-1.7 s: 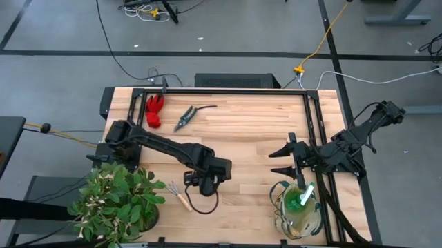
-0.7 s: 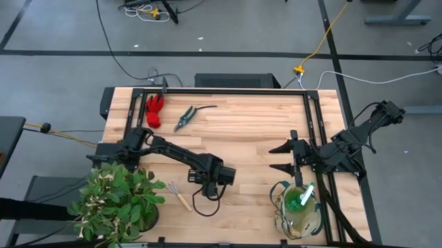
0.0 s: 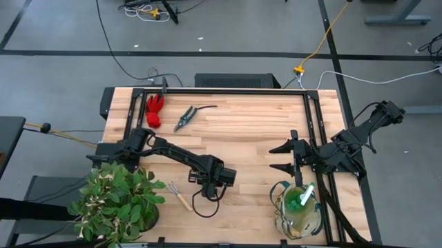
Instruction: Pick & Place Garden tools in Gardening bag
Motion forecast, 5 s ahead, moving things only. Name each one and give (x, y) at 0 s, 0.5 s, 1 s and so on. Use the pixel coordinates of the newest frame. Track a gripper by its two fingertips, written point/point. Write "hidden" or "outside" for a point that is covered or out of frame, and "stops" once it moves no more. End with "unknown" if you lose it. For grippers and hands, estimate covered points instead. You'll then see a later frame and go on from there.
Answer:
robot's left gripper: (216, 183)/(207, 182) (214, 182)/(207, 181) (213, 182)/(209, 181) (212, 181)/(209, 181) (209, 181)/(205, 181) (212, 182)/(209, 182) (220, 174)/(216, 176) (226, 165)/(223, 168) (244, 145)/(242, 148) (247, 130)/(246, 134) (245, 127)/(244, 131)
robot's right gripper: (270, 165)/(270, 152) (270, 165)/(270, 152) (270, 165)/(270, 152) (270, 165)/(270, 152) (270, 165)/(270, 152) (270, 165)/(269, 152) (270, 165)/(269, 151) (269, 158)/(269, 144) (273, 141)/(277, 126) (274, 135)/(279, 121) (274, 135)/(279, 121)

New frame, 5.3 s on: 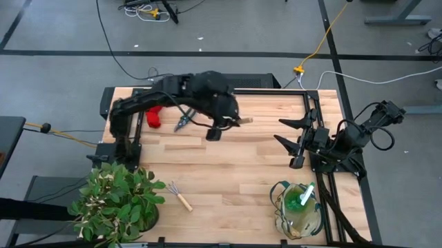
small trowel with wooden handle: (235, 123) (229, 115) (246, 117) (259, 123) stops
robot's left gripper: (240, 121)/(239, 125) (233, 113)/(232, 117) (249, 115)/(248, 119) (265, 122)/(263, 126) (266, 121)/(265, 125) (266, 121)/(265, 125) (266, 122)/(265, 126) (266, 122)/(264, 126) (266, 122)/(264, 126) (265, 122)/(263, 128) (263, 120)/(261, 128)
robot's right gripper: (274, 135)/(279, 121) (274, 134)/(280, 120) (277, 131)/(282, 116) (277, 130)/(282, 115) (277, 130)/(282, 115) (271, 125)/(275, 111) (263, 126)/(266, 111) (264, 124)/(266, 112) (264, 121)/(265, 115) stops

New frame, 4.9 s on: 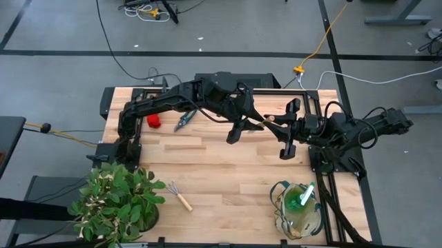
small trowel with wooden handle: (261, 124) (262, 125) (267, 131) (272, 146) (280, 158) (285, 163) (285, 163) (285, 163) (285, 163) (285, 164) (288, 172)
robot's left gripper: (264, 121)/(262, 128) (255, 113)/(253, 121) (248, 108)/(246, 116) (247, 108)/(246, 116) (243, 110)/(242, 118) (227, 109)/(227, 113) (223, 113)/(223, 115) (217, 114)/(217, 114) (204, 105)/(204, 105) (212, 109)/(212, 109) (202, 120)/(202, 120)
robot's right gripper: (264, 122)/(264, 118) (266, 122)/(266, 117) (269, 128)/(269, 124) (273, 147)/(273, 143) (285, 161)/(283, 156) (288, 162)/(286, 158) (288, 163)/(286, 158) (288, 163)/(286, 158) (288, 163)/(286, 158) (288, 163)/(286, 158) (291, 171)/(288, 167)

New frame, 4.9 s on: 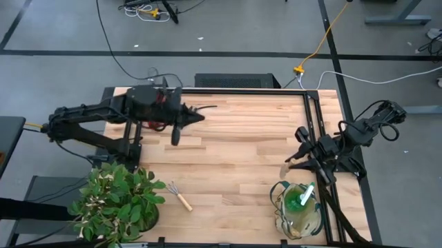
small trowel with wooden handle: (287, 168) (292, 188) (294, 200) (296, 212) (298, 224) (297, 223) (297, 223) (296, 223) (294, 225) stops
robot's right gripper: (289, 167)/(287, 163) (296, 186)/(293, 183) (304, 210)/(301, 208) (308, 229)/(304, 227) (302, 230)/(299, 228) (301, 228)/(297, 225) (301, 228)/(297, 225) (302, 228)/(297, 225) (305, 230)/(294, 224) (305, 230)/(292, 222) (294, 218)/(283, 209)

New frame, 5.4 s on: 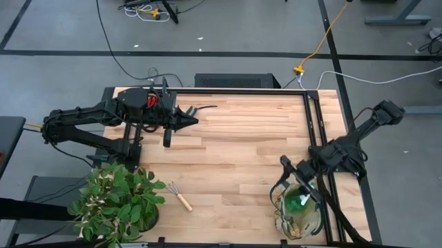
robot's left gripper: (198, 121)/(198, 121) (198, 121)/(198, 121) (202, 126)/(202, 130) (210, 138)/(209, 145) (212, 153)/(208, 161) (206, 177)/(200, 184) (198, 196)/(191, 202) (193, 199)/(187, 206) (190, 202)/(183, 208) stops
robot's right gripper: (284, 198)/(275, 187) (274, 181)/(268, 169) (271, 175)/(267, 164) stops

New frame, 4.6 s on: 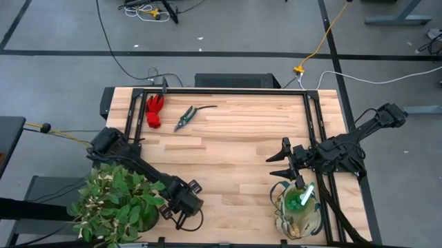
hand rake with wooden handle: hidden hidden hidden hidden hidden hidden hidden hidden hidden (204, 160) (198, 145)
robot's left gripper: (188, 202)/(181, 207) (187, 201)/(181, 207) (186, 203)/(182, 205) (184, 204)/(181, 207) (184, 205)/(181, 207) (184, 205)/(181, 207) (186, 198)/(183, 200) (195, 186)/(192, 189) (209, 171)/(207, 174) (212, 161)/(211, 164) (209, 145)/(208, 149)

